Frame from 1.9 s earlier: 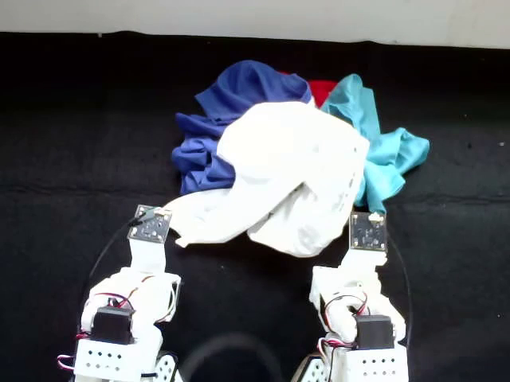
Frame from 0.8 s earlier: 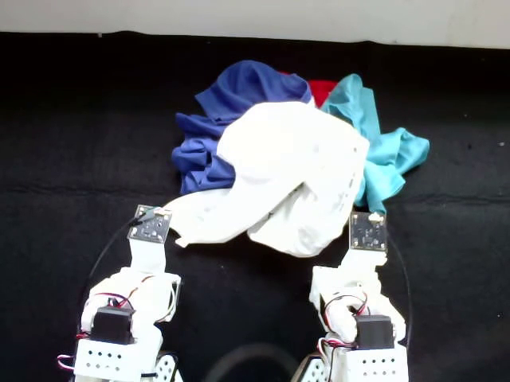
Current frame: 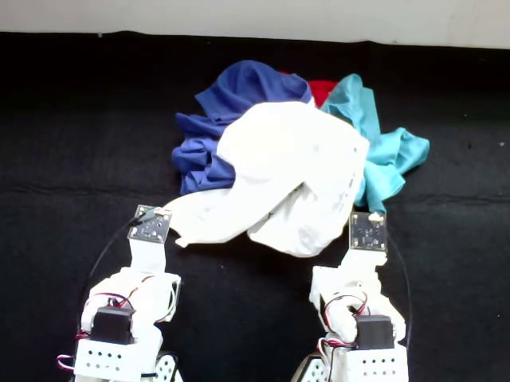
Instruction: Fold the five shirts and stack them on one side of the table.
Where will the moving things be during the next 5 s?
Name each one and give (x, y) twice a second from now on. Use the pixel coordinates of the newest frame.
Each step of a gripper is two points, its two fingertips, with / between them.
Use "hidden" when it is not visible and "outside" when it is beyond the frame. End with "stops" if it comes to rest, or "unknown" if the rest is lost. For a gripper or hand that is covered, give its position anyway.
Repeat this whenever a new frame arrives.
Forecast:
white shirt: (279, 178) (279, 178) (279, 178) (279, 178) (279, 178) (282, 177) (290, 177) (237, 169) (130, 171) (73, 200) (38, 218)
dark blue shirt: (237, 126) (237, 126) (237, 126) (237, 126) (237, 126) (238, 126) (238, 126) (218, 116) (113, 111) hidden hidden
gray shirt: hidden hidden hidden hidden hidden hidden hidden (249, 175) (238, 167) stops
left gripper: (155, 302)/(163, 302) (154, 300)/(163, 301) (100, 259)/(111, 258) (114, 219)/(175, 205) (190, 171)/(237, 170) (248, 167)/(291, 170) (280, 155)/(321, 162) (241, 158)/(249, 161) (19, 138)/(28, 135) outside outside
right gripper: (335, 294)/(343, 293) (335, 294)/(343, 293) (335, 294)/(343, 293) (335, 294)/(343, 293) (341, 282)/(354, 284) (378, 231)/(414, 249) (444, 214)/(508, 259) (457, 215)/(508, 271) (477, 198)/(508, 267) (468, 187)/(508, 224) (448, 183)/(498, 200)

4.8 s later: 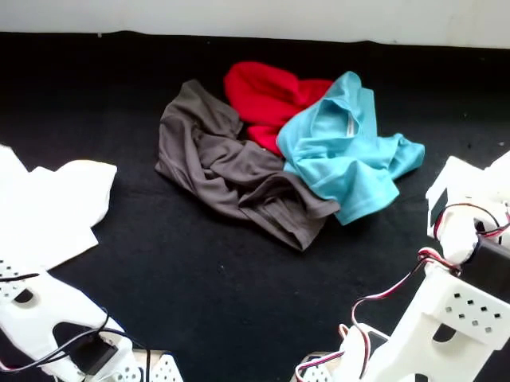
white shirt: (38, 218) (38, 218) (38, 218) (38, 218) (35, 222) (28, 230) stops
gray shirt: (236, 169) (236, 169) (236, 169) (237, 170) (172, 169) (37, 163) (22, 166) (30, 167) stops
turquoise shirt: (347, 150) (347, 150) (347, 150) (347, 150) (347, 151) (346, 152) (346, 152) (345, 153) (352, 153) (392, 171) (403, 195)
left gripper: outside outside (182, 149)/(208, 154) (198, 165)/(217, 170) (204, 166)/(212, 168) outside outside (54, 124)/(90, 105) (150, 128)/(178, 122) (243, 139)/(263, 147) (247, 135)/(259, 142)
right gripper: (462, 180)/(508, 198) (428, 188)/(482, 202) (410, 195)/(468, 209) (414, 197)/(470, 214) (413, 197)/(469, 213) (402, 194)/(459, 206) (354, 181)/(414, 176) (340, 178)/(370, 175) (390, 175)/(400, 176) (471, 203)/(478, 206) (484, 215)/(492, 219)

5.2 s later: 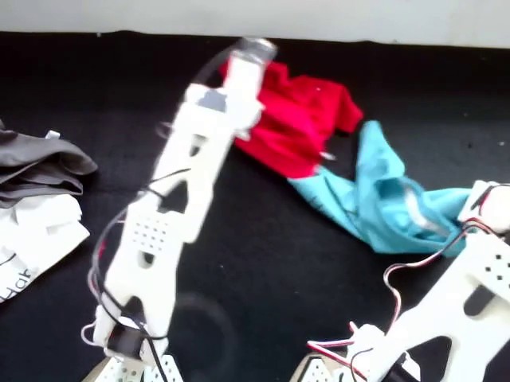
red shirt: (285, 116) (169, 121) (84, 141) (22, 156) stops
turquoise shirt: (394, 203) (372, 199) (338, 182) (299, 178) (249, 212) (251, 210) (251, 210) (251, 210) (252, 211) (236, 194) (232, 202)
left gripper: (237, 130)/(245, 133) (73, 105)/(80, 103) outside outside outside (96, 93)/(149, 77) (218, 135)/(259, 144) (235, 203)/(268, 222) (251, 228)/(258, 232) (222, 185)/(229, 189) (193, 184)/(210, 190)
right gripper: (473, 209)/(481, 213) (437, 198)/(445, 201) (370, 160)/(379, 160) (307, 141)/(326, 132) (257, 174)/(312, 142) (357, 162)/(417, 153) (434, 180)/(480, 188) (441, 191)/(484, 196) (442, 193)/(484, 198) (433, 183)/(478, 187) (373, 191)/(424, 182)

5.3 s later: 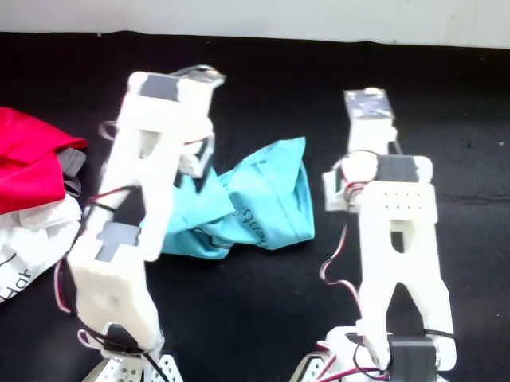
turquoise shirt: (230, 206) (230, 206) (230, 206) (229, 206) (228, 205) (228, 205) (240, 201) (260, 193) (285, 188) (315, 197) (317, 200)
left gripper: (176, 184)/(199, 191) (79, 191)/(103, 185) (40, 197)/(61, 184) (41, 199)/(63, 187) (43, 201)/(65, 190) (43, 201)/(65, 190) (56, 196)/(79, 187) (76, 187)/(102, 183) (98, 183)/(126, 184) (139, 181)/(165, 184) (209, 158)/(234, 166)
right gripper: (337, 196)/(391, 178) (254, 204)/(299, 172) (203, 213)/(231, 189) (187, 201)/(211, 183) (174, 206)/(202, 184) (174, 213)/(190, 201) (215, 196)/(223, 192) (279, 171)/(287, 168) (346, 159)/(355, 158) (398, 185)/(412, 186) (383, 206)/(408, 205)

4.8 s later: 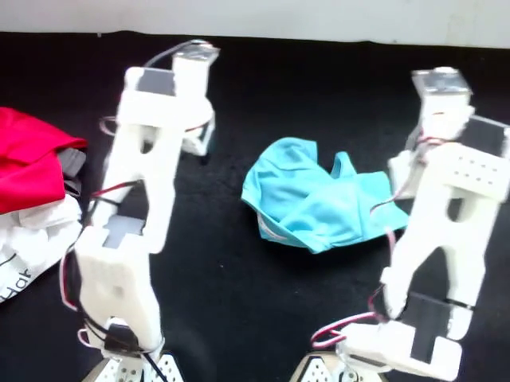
turquoise shirt: (317, 200) (317, 200) (297, 192) (276, 185) (239, 194) (197, 209) (171, 217) (167, 218) (167, 218) (199, 228) (261, 232)
left gripper: (179, 158)/(206, 164) (254, 159)/(276, 169) (218, 147)/(234, 154) (183, 135)/(192, 138) (142, 153)/(162, 152) (101, 178)/(136, 174) (72, 182)/(117, 176) (64, 154)/(110, 148) (65, 156)/(112, 151) (137, 149)/(177, 152) (218, 141)/(244, 146)
right gripper: (400, 189)/(424, 189) (359, 231)/(384, 228) (361, 209)/(379, 207) (364, 187)/(375, 186) (338, 208)/(353, 200) (303, 240)/(328, 223) (278, 258)/(306, 238) (265, 258)/(288, 242) (265, 253)/(273, 249) (349, 220)/(358, 218) (449, 230)/(457, 233)

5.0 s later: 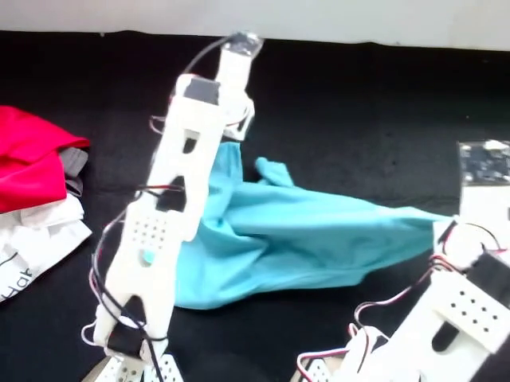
turquoise shirt: (261, 232) (264, 232) (274, 207) (274, 182) (230, 204) (225, 210) (231, 212) (233, 213) (233, 214) (253, 192) (286, 153)
left gripper: (218, 141)/(244, 146) (220, 151)/(237, 156) (193, 127)/(201, 129) (144, 125)/(153, 126) (109, 205)/(118, 203) (142, 190)/(159, 191) (193, 151)/(220, 156) (225, 141)/(251, 146) (239, 148)/(253, 152) (220, 120)/(229, 123) (182, 67)/(192, 69)
right gripper: (449, 230)/(457, 233) (454, 228)/(462, 231) (461, 184)/(469, 187) (445, 142)/(454, 144) (356, 175)/(366, 174) (350, 214)/(360, 212) (365, 253)/(374, 252) (371, 268)/(380, 268) (371, 268)/(380, 268) (405, 213)/(413, 214) (460, 122)/(467, 124)

